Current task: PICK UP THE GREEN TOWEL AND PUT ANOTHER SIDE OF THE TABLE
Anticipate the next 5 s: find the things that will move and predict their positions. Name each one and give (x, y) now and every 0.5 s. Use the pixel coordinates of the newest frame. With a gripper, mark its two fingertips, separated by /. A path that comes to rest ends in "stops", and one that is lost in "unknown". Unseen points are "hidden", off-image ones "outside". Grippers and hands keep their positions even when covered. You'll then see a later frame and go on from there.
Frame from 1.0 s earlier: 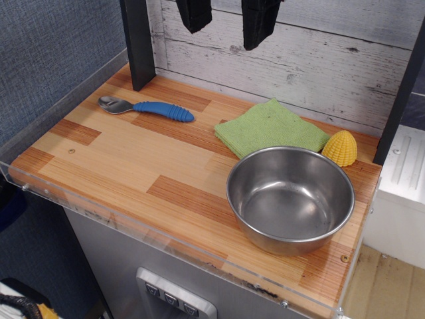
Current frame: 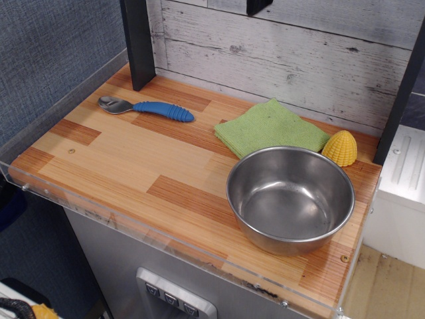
green towel: (270, 134) (270, 134) (270, 134) (270, 134) (270, 134) (269, 135) (258, 142) (204, 161) (151, 181) (132, 170) (120, 154)
black robot gripper: (198, 0)/(252, 15) (224, 54)/(265, 73) (248, 91)/(282, 112) (243, 109)/(275, 131) (244, 122)/(275, 145) (242, 129)/(274, 151) (229, 138)/(264, 159) (171, 158)/(210, 178) (114, 179)/(155, 197) (95, 172)/(136, 185) (83, 158)/(124, 167)

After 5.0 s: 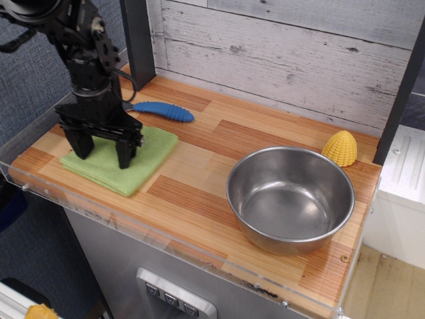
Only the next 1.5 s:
green towel: (120, 154) (110, 149) (128, 146) (128, 146)
black robot gripper: (83, 158)/(124, 167) (75, 150)/(116, 160) (102, 130)/(143, 140) (105, 103)/(148, 113)

